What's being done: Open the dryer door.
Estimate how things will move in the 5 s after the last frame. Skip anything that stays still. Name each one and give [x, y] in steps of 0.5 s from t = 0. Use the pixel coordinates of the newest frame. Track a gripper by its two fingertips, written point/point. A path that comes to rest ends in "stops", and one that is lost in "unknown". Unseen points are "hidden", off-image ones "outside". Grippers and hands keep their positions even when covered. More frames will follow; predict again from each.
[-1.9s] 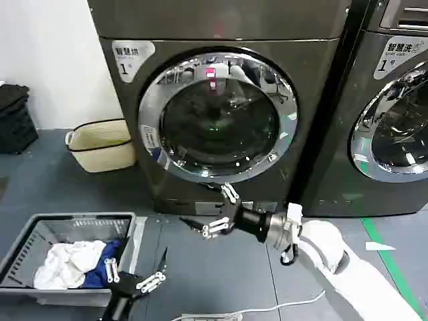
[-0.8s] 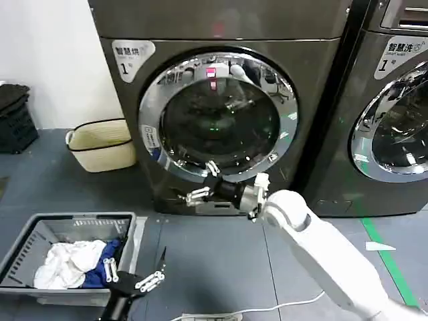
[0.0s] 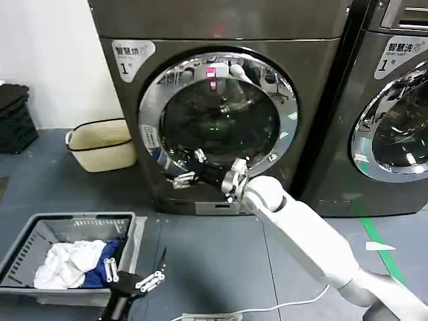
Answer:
round chrome-rimmed glass dryer door: [218, 117] [218, 117] [218, 117] [218, 117] [218, 118] [217, 118] [216, 122] [215, 129] [213, 135] [215, 143] [220, 150]
left gripper: [118, 246]/[166, 247] [119, 247]/[166, 247] [119, 246]/[167, 246] [118, 245]/[166, 246] [117, 245]/[165, 246] [116, 245]/[165, 246] [110, 239]/[157, 241] [102, 229]/[146, 232] [93, 219]/[134, 223] [92, 207]/[129, 213] [95, 193]/[130, 202]
right gripper: [160, 172]/[178, 148] [154, 166]/[172, 145] [148, 160]/[168, 141] [143, 159]/[163, 139] [141, 159]/[161, 138] [139, 159]/[159, 137] [137, 169]/[157, 144] [137, 186]/[155, 156] [136, 203]/[153, 167] [146, 221]/[158, 178] [164, 241]/[169, 188]

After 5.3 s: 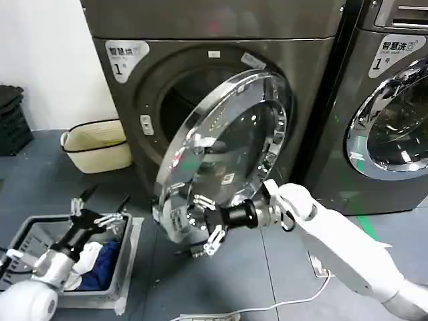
round chrome-rimmed glass dryer door: [223, 155] [237, 166] [249, 174] [261, 180] [283, 186] [320, 195] [337, 196] [358, 192] [376, 175] [380, 161] [381, 156]
left gripper: [98, 185]/[130, 195] [130, 176]/[160, 195] [166, 173]/[193, 199] [205, 174]/[227, 205] [236, 174]/[255, 210] [255, 174]/[273, 211] [279, 174]/[294, 209] [298, 171]/[314, 206] [319, 167]/[336, 201] [330, 164]/[346, 196] [334, 163]/[349, 195]
right gripper: [175, 253]/[175, 195] [205, 280]/[201, 215] [239, 277]/[237, 218] [275, 254]/[282, 208] [296, 240]/[308, 202] outside outside outside outside outside outside

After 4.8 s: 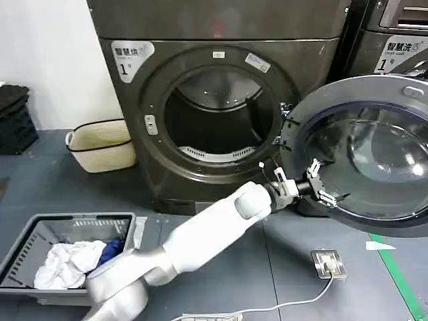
left gripper: [335, 162]/[350, 194] [332, 165]/[347, 196] [285, 166]/[305, 198] [237, 168]/[262, 200] [171, 181]/[203, 195] [111, 211]/[142, 211] [93, 222]/[107, 214] [74, 234]/[90, 220] [55, 247]/[76, 227] [39, 258]/[65, 233] [38, 261]/[64, 235]

